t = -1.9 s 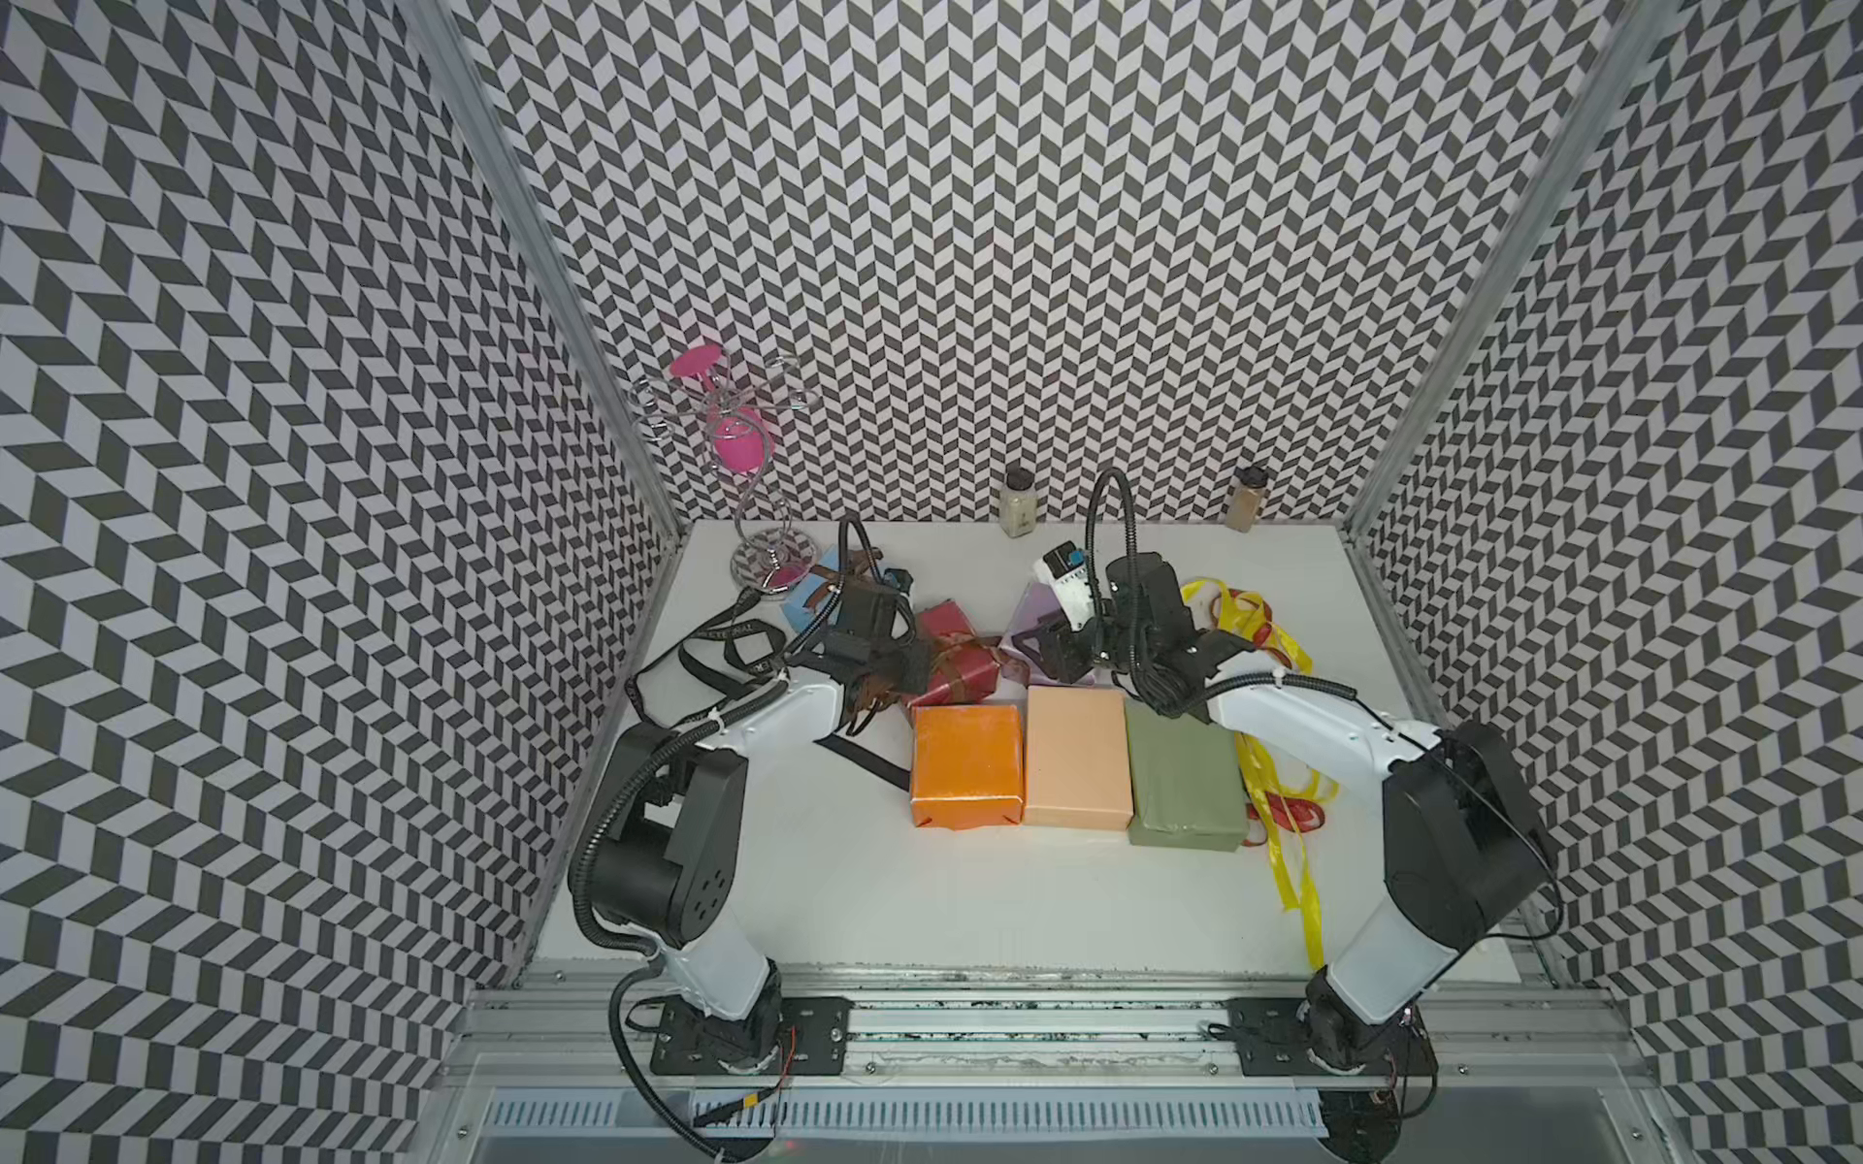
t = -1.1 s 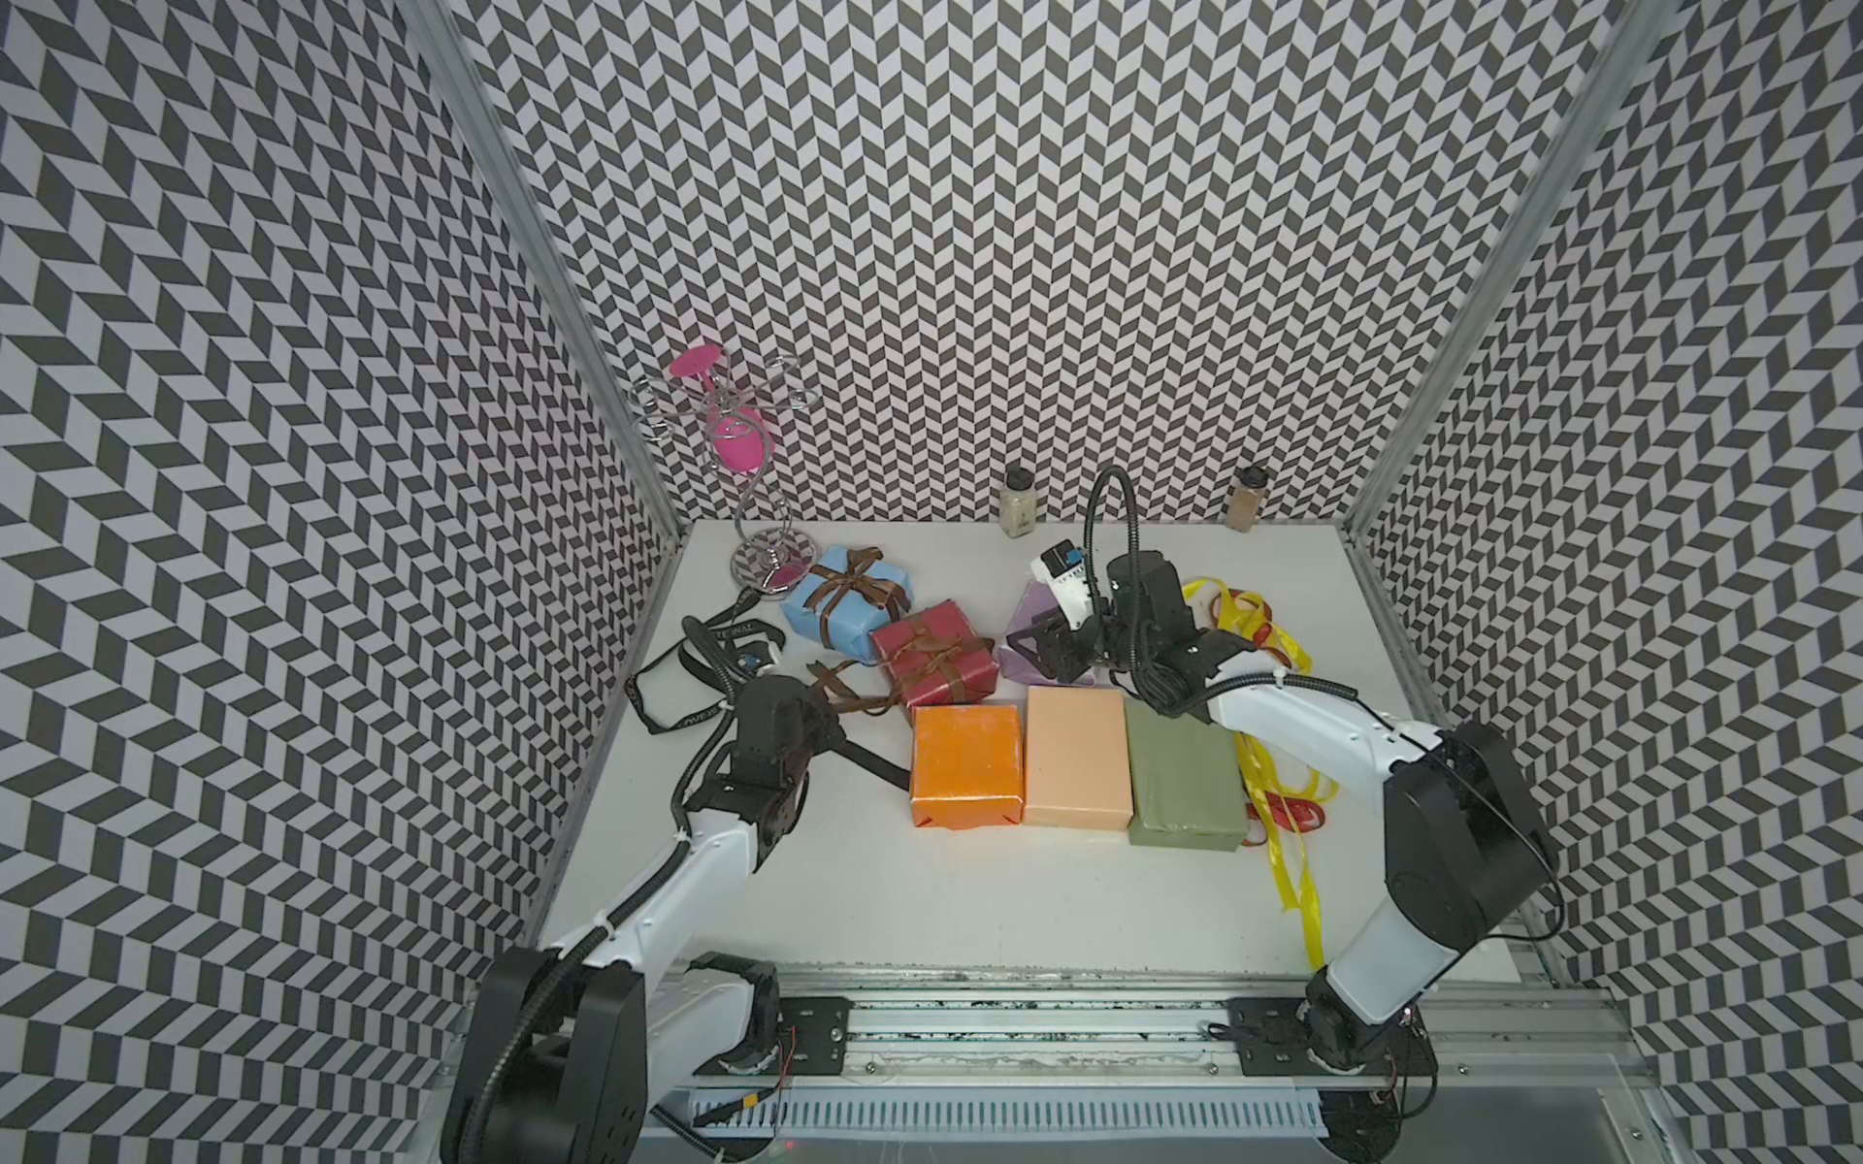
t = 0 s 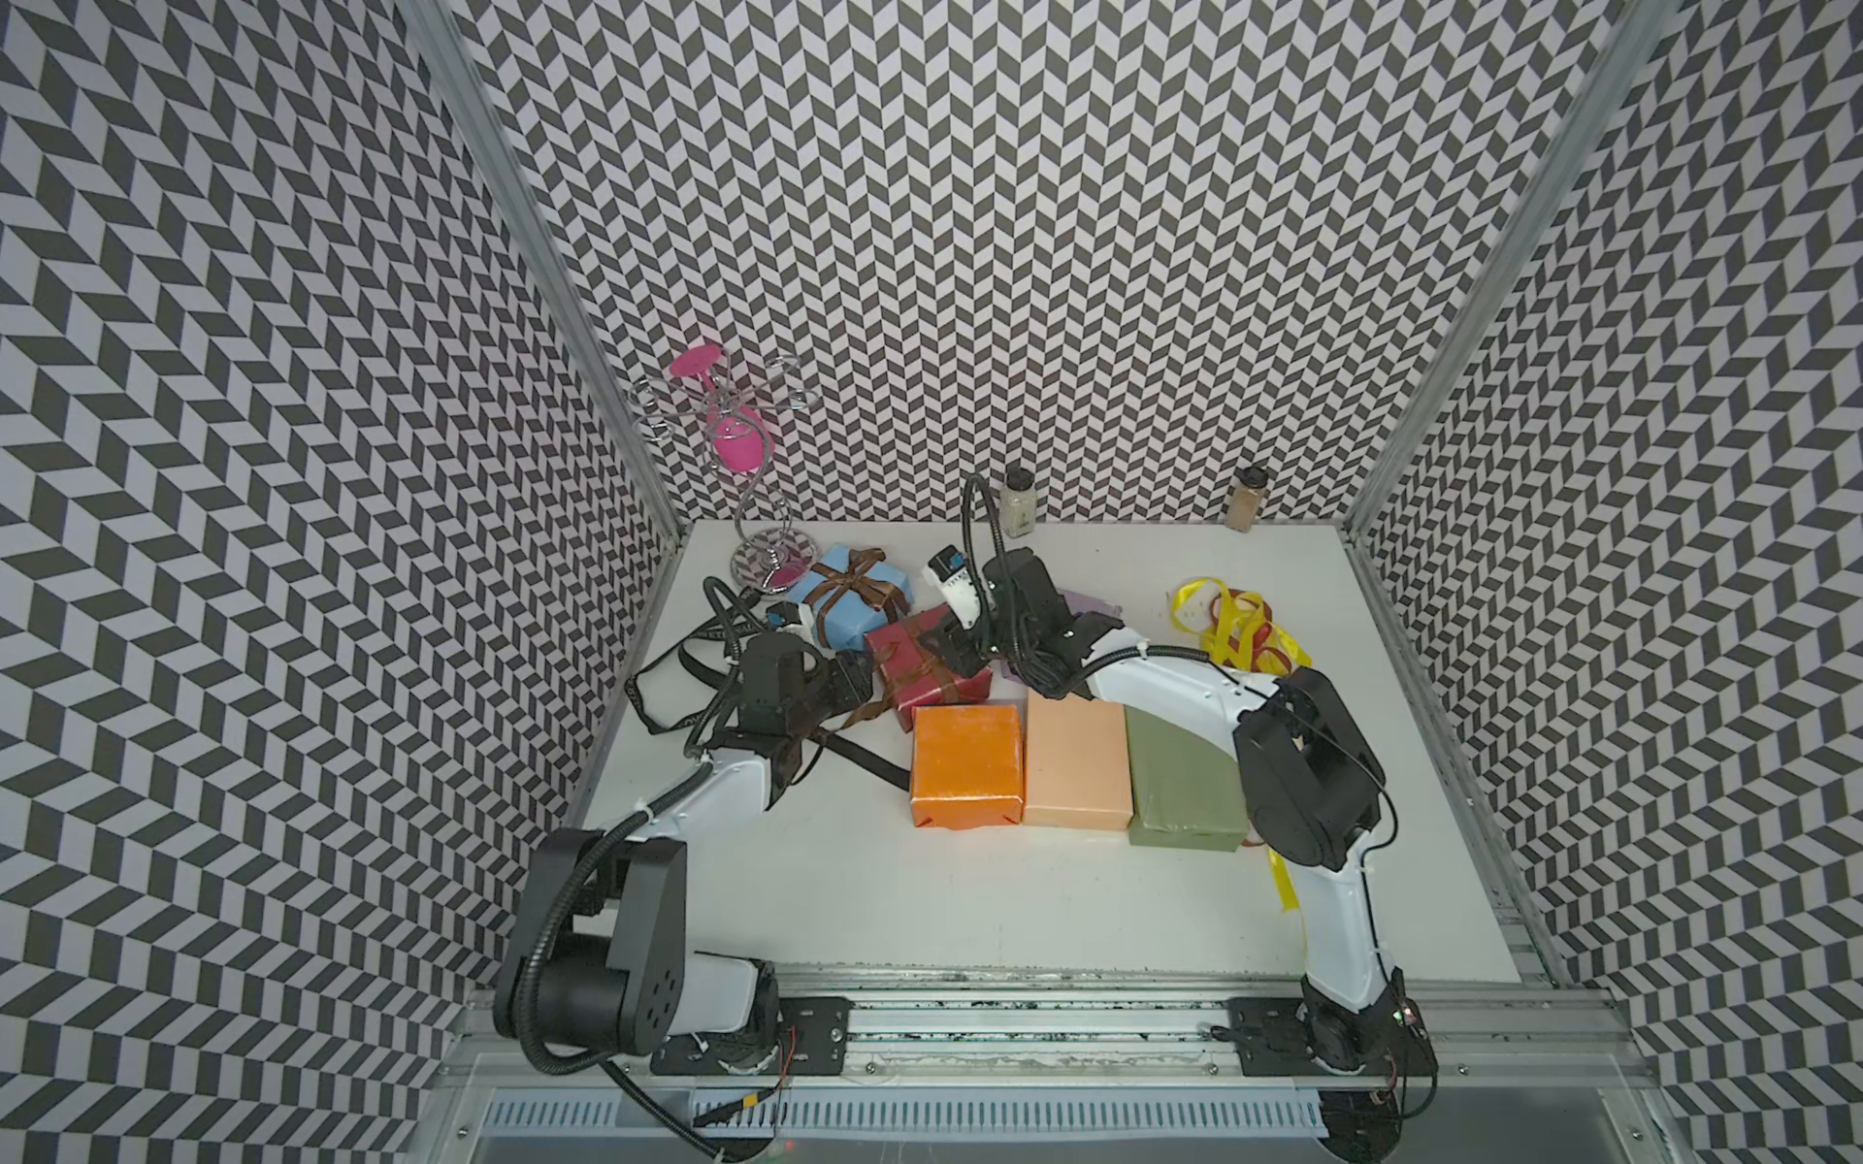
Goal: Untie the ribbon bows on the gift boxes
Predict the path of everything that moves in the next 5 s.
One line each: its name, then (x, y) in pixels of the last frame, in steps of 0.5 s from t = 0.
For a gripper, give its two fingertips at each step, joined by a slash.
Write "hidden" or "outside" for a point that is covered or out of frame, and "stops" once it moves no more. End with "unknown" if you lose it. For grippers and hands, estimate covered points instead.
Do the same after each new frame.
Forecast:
left gripper: (865, 658)/(876, 693) (879, 661)/(888, 695) (877, 661)/(887, 695) (874, 661)/(885, 695) (876, 661)/(886, 696) (880, 663)/(889, 698) (886, 663)/(894, 698) stops
right gripper: (920, 640)/(943, 666) (908, 663)/(929, 681) (909, 662)/(927, 680) (911, 661)/(926, 679) (914, 660)/(928, 676) (920, 658)/(932, 674) (924, 649)/(935, 662) (926, 626)/(936, 637) (928, 603)/(937, 612) (925, 606)/(936, 618) (919, 628)/(934, 644)

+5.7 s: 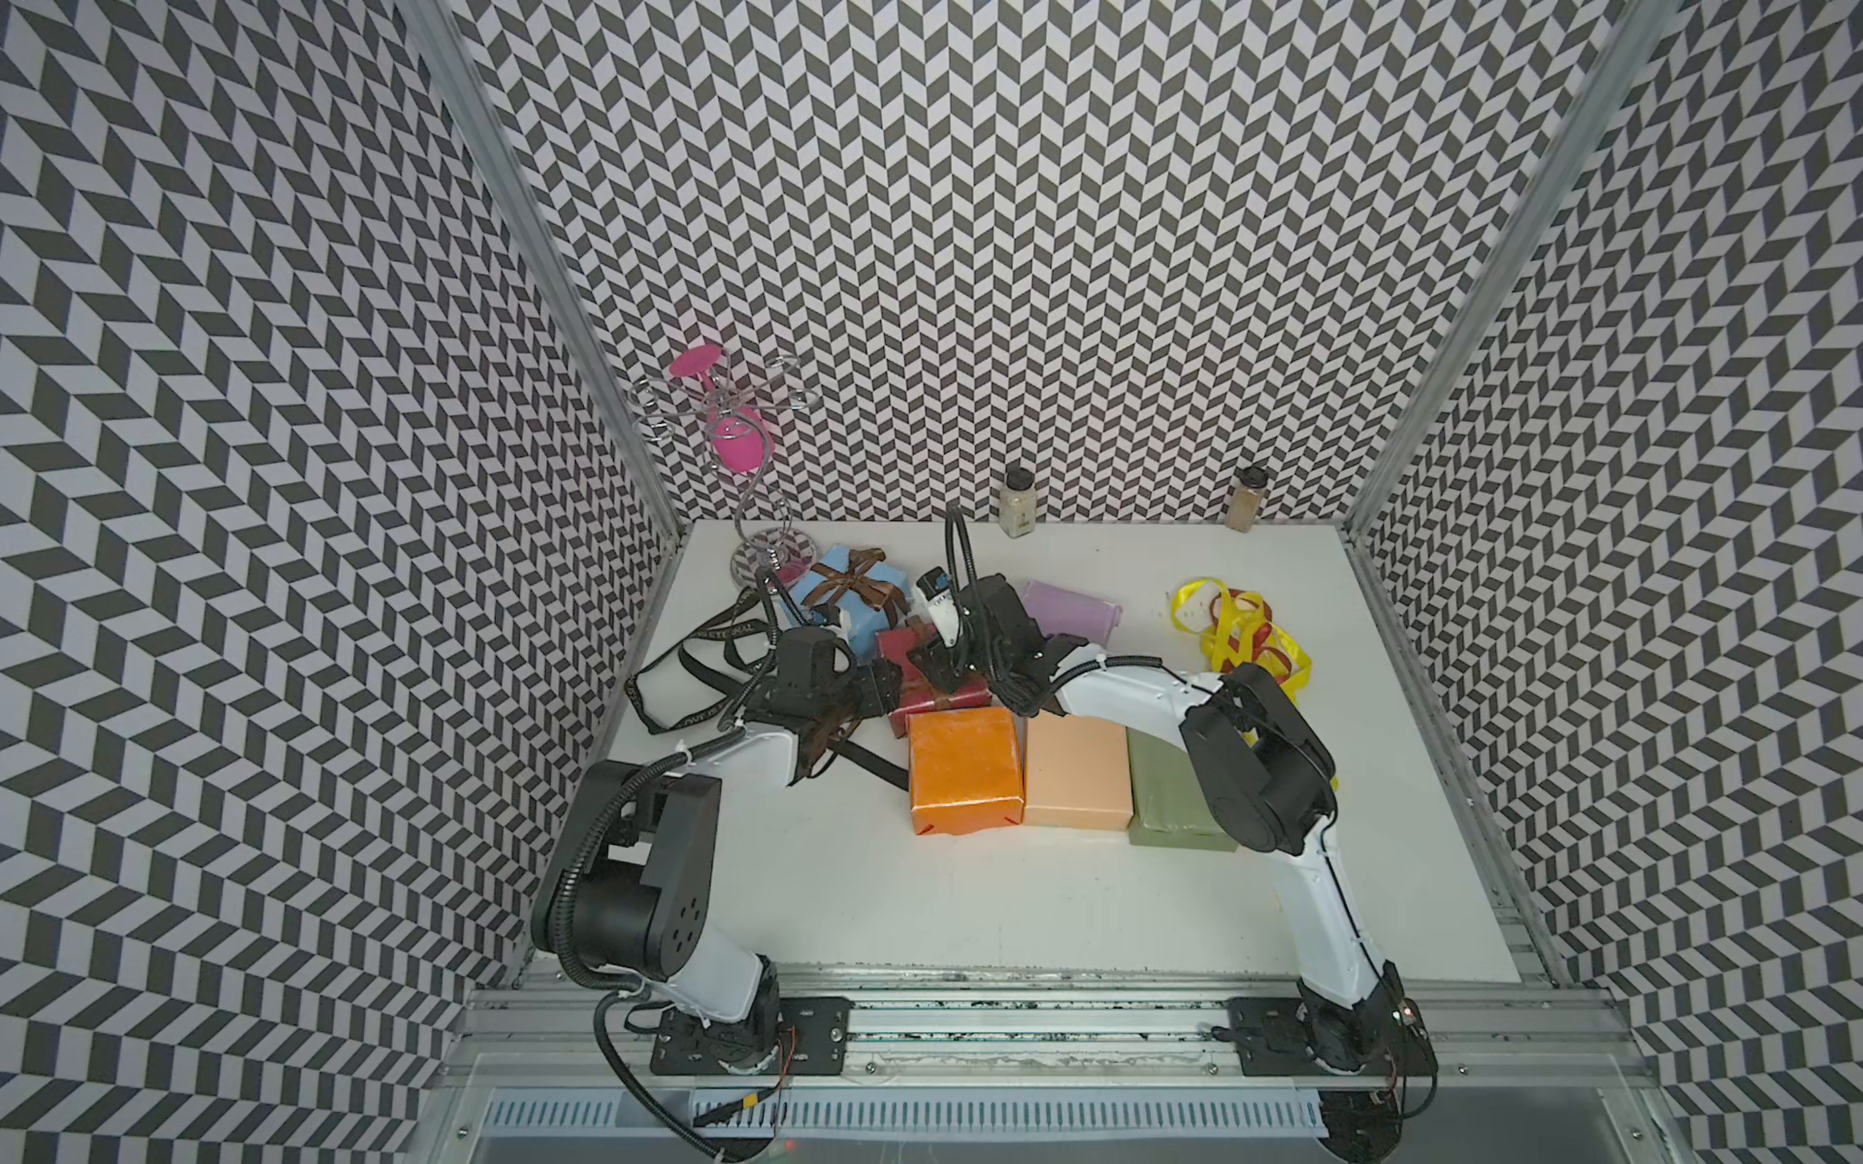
brown ribbon: (902, 684) (902, 684) (905, 678) (916, 674) (927, 670) (937, 666) (964, 649) (984, 597) (1153, 585) (1231, 622) (1309, 659)
left gripper: (894, 666)/(899, 701) (891, 666)/(897, 701) (894, 666)/(899, 701) (909, 659)/(912, 695) (925, 651)/(925, 690) (940, 643)/(937, 684) (955, 655)/(952, 693) (949, 652)/(946, 690) (952, 652)/(949, 690) (947, 647)/(944, 684) (941, 641)/(938, 679)
right gripper: (911, 658)/(931, 681) (914, 663)/(929, 681) (929, 646)/(937, 655) (933, 628)/(941, 636) (938, 609)/(945, 618) (943, 591)/(949, 599) (967, 553)/(972, 562) (1010, 477)/(1016, 489) (1258, 399)/(1266, 413) (1341, 360)/(1351, 367) (1424, 322)/(1436, 321)

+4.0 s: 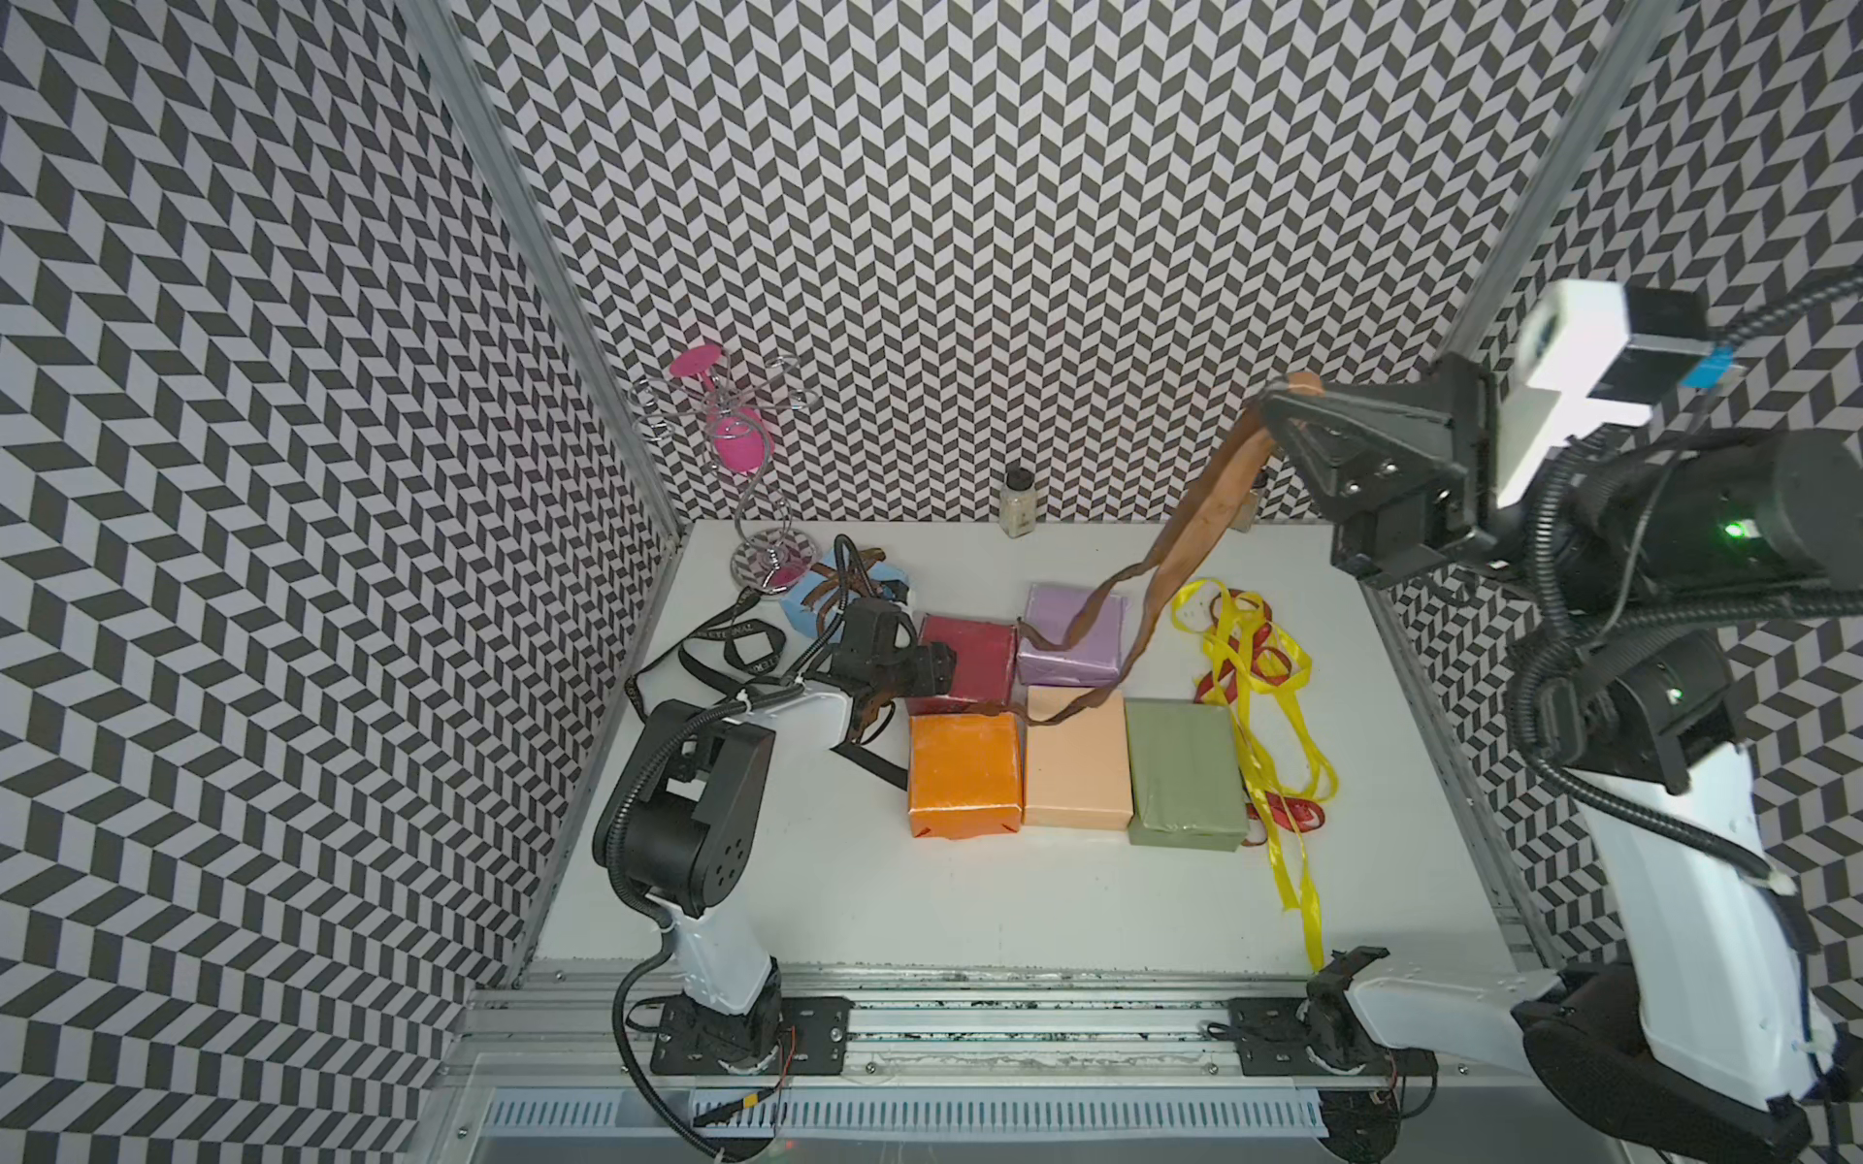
brown ribbon: (1153, 585) (1231, 622) (1309, 659) (1290, 707) (1269, 736) stops
left gripper: (952, 652)/(949, 690) (947, 647)/(944, 684) (941, 641)/(938, 679) (917, 619)/(914, 657) (883, 606)/(883, 643) (862, 562)/(863, 593) (854, 538)/(854, 563) (851, 544)/(851, 562) (847, 543)/(847, 558) (847, 547)/(846, 567) (856, 593)/(853, 618)
right gripper: (1258, 399)/(1266, 413) (1341, 360)/(1351, 367) (1424, 322)/(1436, 321) (1338, 446)/(1348, 453) (1253, 533)/(1260, 548) (1182, 556)/(1197, 585) (1154, 566)/(1169, 602) (1171, 583)/(1180, 611) (1171, 601)/(1182, 619) (1116, 601)/(1138, 624) (1074, 604)/(1108, 635)

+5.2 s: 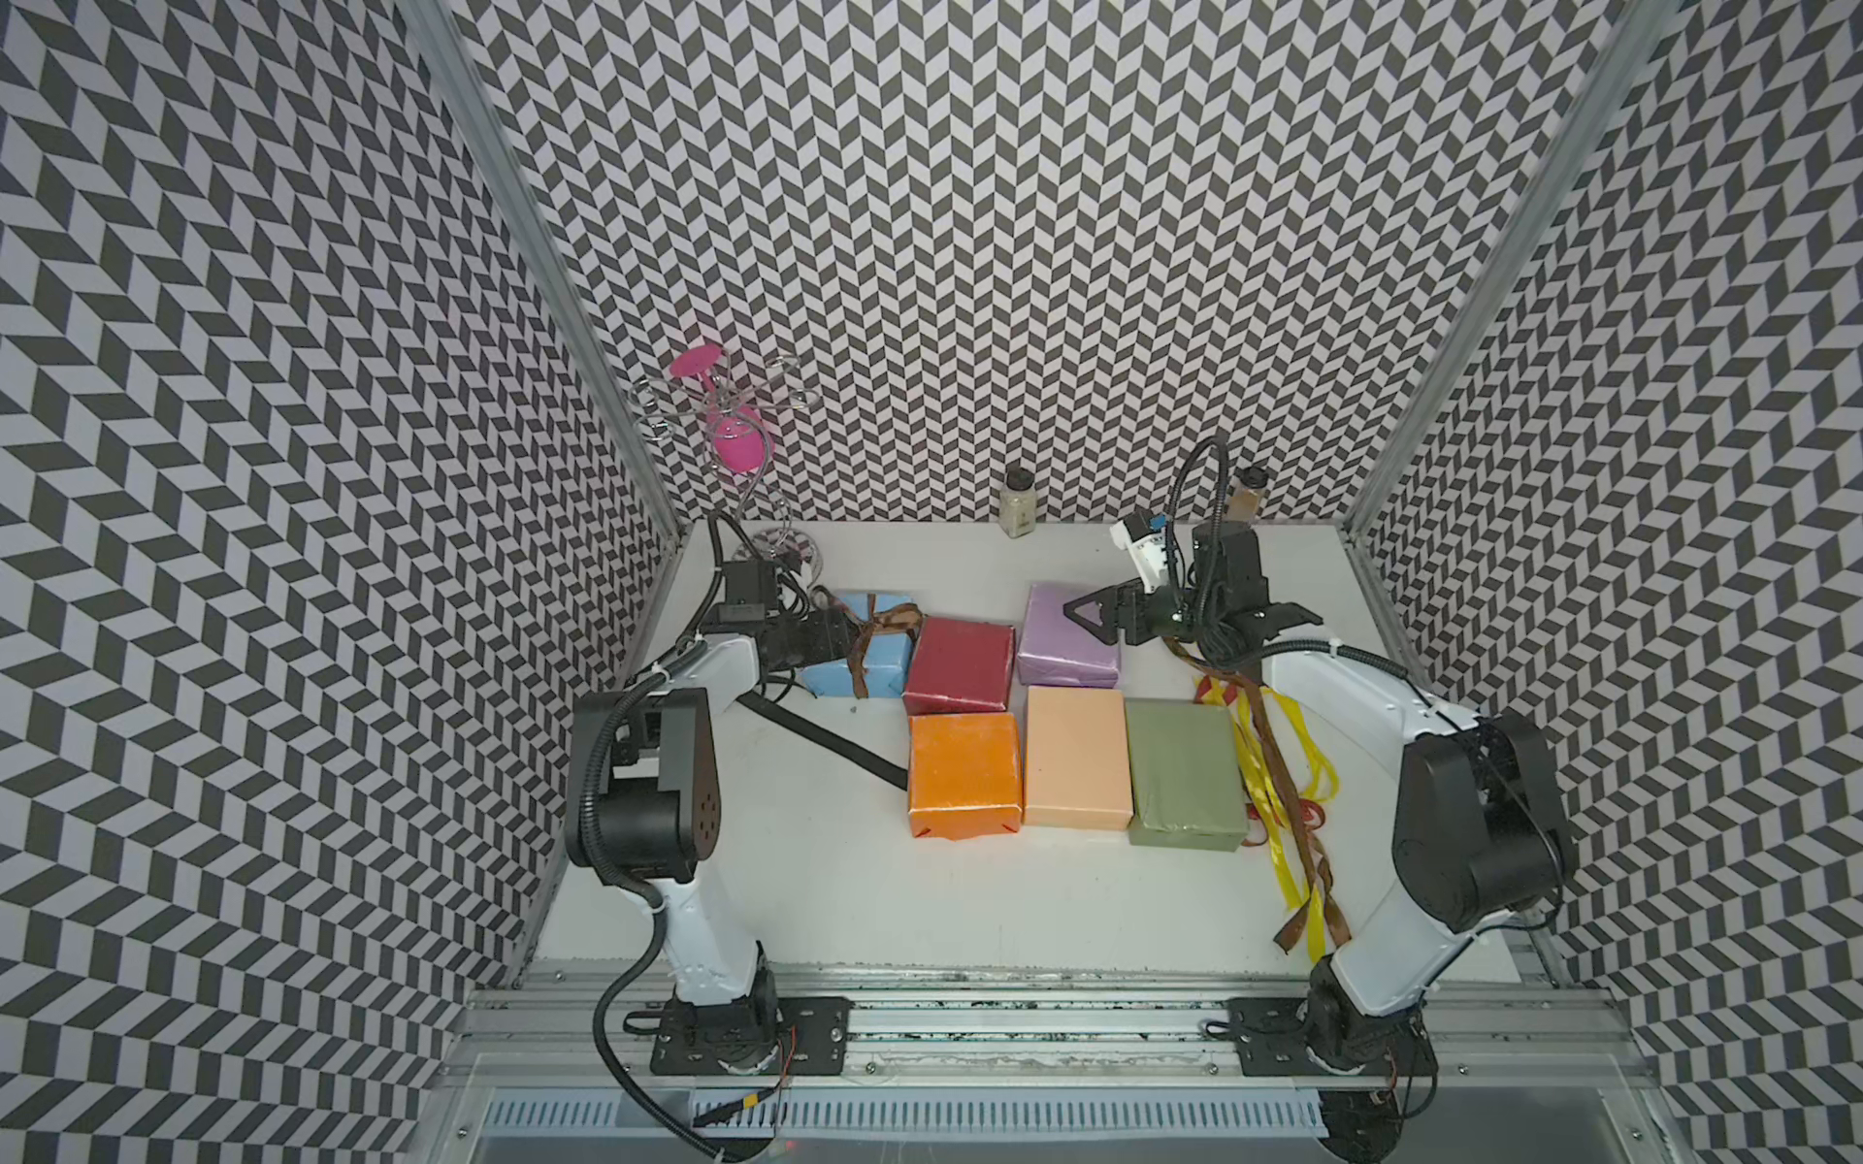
left gripper: (856, 620)/(853, 643) (847, 616)/(845, 641) (863, 626)/(861, 658) (874, 634)/(872, 669) (872, 634)/(869, 668) (870, 626)/(867, 649) (860, 606)/(857, 622) (844, 581)/(841, 594) (827, 565)/(824, 578) (825, 577)/(822, 600) (844, 615)/(841, 655)
right gripper: (1062, 605)/(1100, 637) (996, 647)/(1034, 675) (938, 653)/(976, 683) (905, 648)/(941, 678) (890, 649)/(921, 676) (883, 645)/(911, 673) (882, 643)/(908, 672) (882, 643)/(908, 672) (882, 643)/(908, 672) (890, 641)/(916, 671) (900, 650)/(928, 682)

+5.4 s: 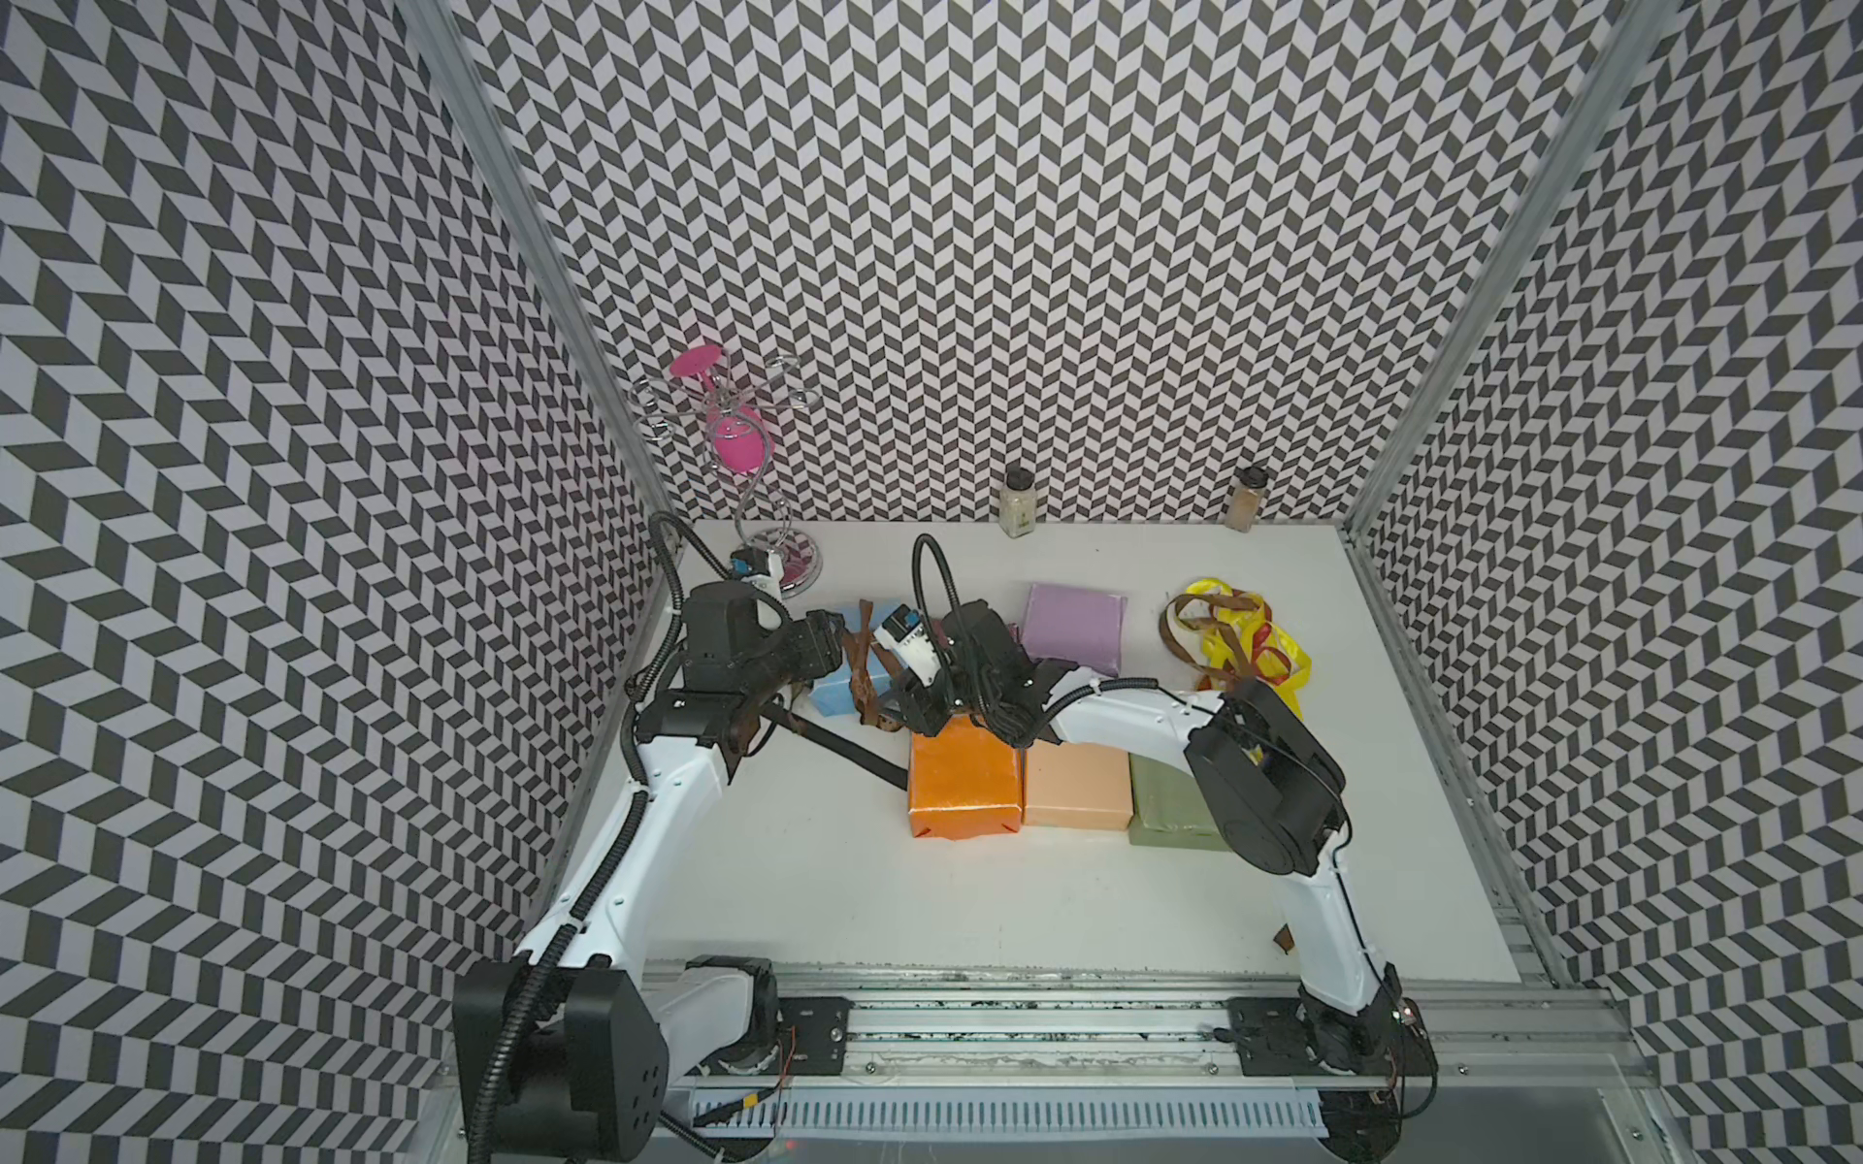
orange gift box: (964, 774) (964, 774) (964, 774) (964, 774) (985, 801) (996, 815) stops
left gripper: (844, 617)/(841, 658) (841, 614)/(838, 655) (838, 611)/(835, 652) (838, 611)/(833, 652) (840, 613)/(834, 654) (843, 626)/(839, 665) (855, 632)/(851, 670) (873, 629)/(867, 667) (883, 639)/(879, 661) (882, 624)/(879, 641) (889, 581)/(885, 611)
right gripper: (879, 701)/(914, 730) (867, 698)/(897, 727) (862, 698)/(888, 725) (859, 707)/(882, 730) (872, 731)/(897, 756) (886, 729)/(918, 754) (937, 700)/(974, 730) (1015, 670)/(1055, 711) (1033, 665)/(1074, 709) stops

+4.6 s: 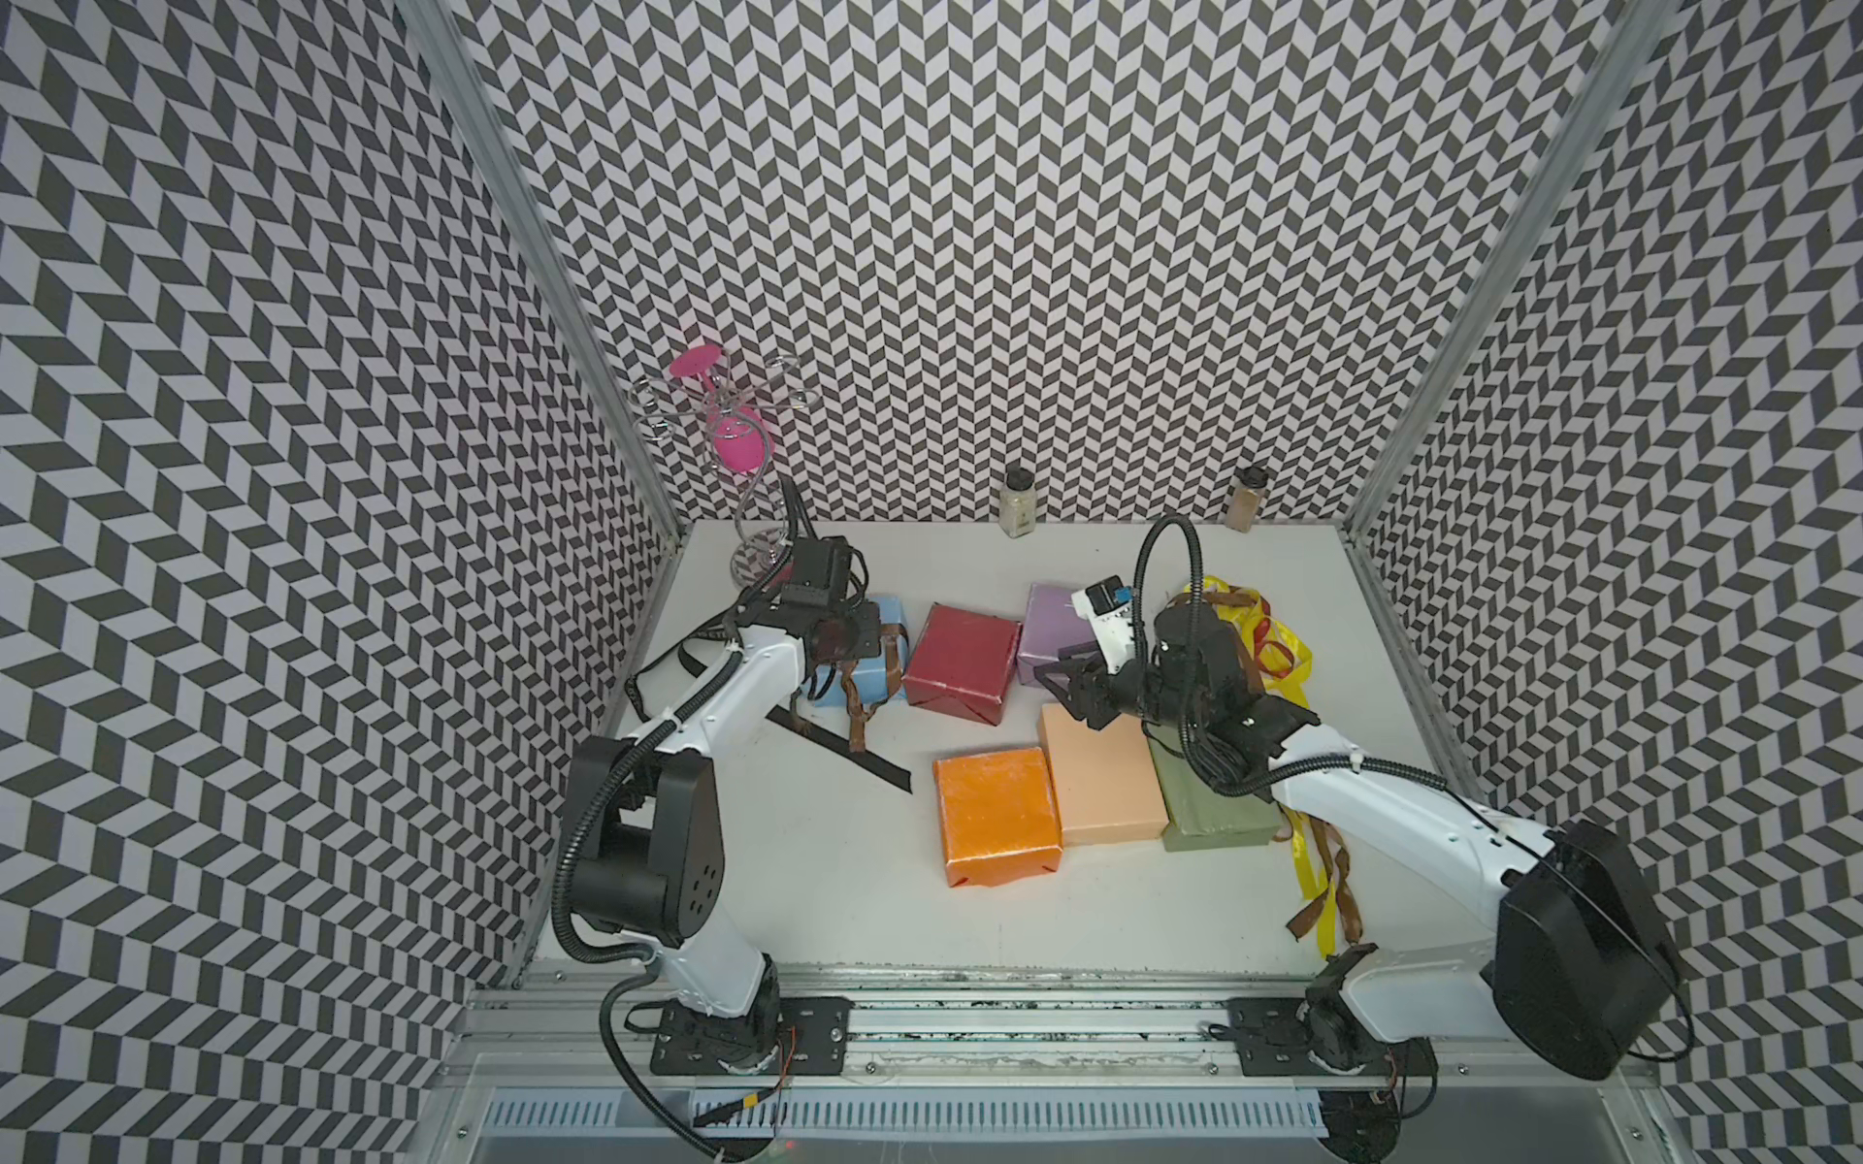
left gripper: (882, 620)/(879, 637) (891, 571)/(886, 605) (894, 557)/(888, 599) (888, 595)/(882, 633) (882, 634)/(876, 667) (879, 618)/(875, 639) (916, 552)/(911, 581) (877, 587)/(878, 629) (851, 599)/(851, 641) (852, 616)/(852, 656) (846, 618)/(844, 658)
right gripper: (1033, 669)/(1074, 713) (1030, 675)/(1070, 717) (1027, 679)/(1067, 720) (1025, 681)/(1065, 722) (1023, 683)/(1063, 724) (1022, 684)/(1062, 725) (1022, 684)/(1062, 725) (994, 675)/(1032, 706) (917, 661)/(950, 683) (876, 660)/(906, 680) (868, 658)/(897, 679)

